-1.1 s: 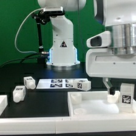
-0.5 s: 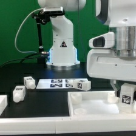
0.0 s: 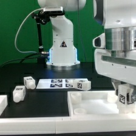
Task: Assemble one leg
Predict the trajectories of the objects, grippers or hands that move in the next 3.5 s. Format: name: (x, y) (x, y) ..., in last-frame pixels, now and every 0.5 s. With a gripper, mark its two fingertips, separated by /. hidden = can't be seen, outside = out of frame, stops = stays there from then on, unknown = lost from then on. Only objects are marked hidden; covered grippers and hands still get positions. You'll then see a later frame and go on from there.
gripper: (122, 97)/(130, 100) (127, 96)/(130, 101) (120, 96)/outside (113, 98)/outside (120, 98)/(133, 100) (119, 98)/(127, 101) (123, 97)/(123, 101) (124, 96)/(122, 101)

